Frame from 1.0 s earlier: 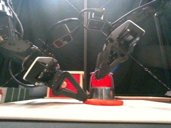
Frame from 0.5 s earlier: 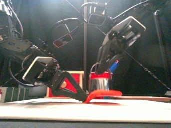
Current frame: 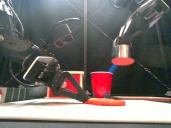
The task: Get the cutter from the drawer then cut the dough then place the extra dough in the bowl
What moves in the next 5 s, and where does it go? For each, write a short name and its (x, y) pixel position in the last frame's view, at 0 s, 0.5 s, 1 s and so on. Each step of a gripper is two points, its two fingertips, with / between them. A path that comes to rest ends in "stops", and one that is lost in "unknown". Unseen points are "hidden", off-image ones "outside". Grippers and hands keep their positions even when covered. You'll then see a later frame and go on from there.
metal round cutter with handle: (122, 51) (128, 78) (131, 87) (133, 90) stops
red dough: (104, 102) (98, 96) (93, 101) (93, 101) (93, 102) (93, 102) (93, 102) (98, 96) (88, 51) (57, 66) (44, 63)
robot's left gripper: (80, 88)/(79, 90) (82, 67)/(82, 65) (80, 67)/(79, 67) (83, 76)/(80, 79) (89, 80)/(87, 83) (91, 86)/(88, 89) (89, 89)/(87, 91) (94, 76)/(94, 77) (82, 38)/(82, 36) (53, 56)/(54, 56) (42, 52)/(44, 51)
robot's right gripper: (120, 41)/(119, 41) (125, 68)/(124, 68) (129, 70)/(121, 73) (121, 62)/(115, 67) (122, 62)/(116, 68) (122, 63)/(116, 69) (122, 63)/(116, 69) (121, 62)/(115, 68) (113, 50)/(108, 57) (111, 48)/(107, 55) (111, 48)/(107, 56)

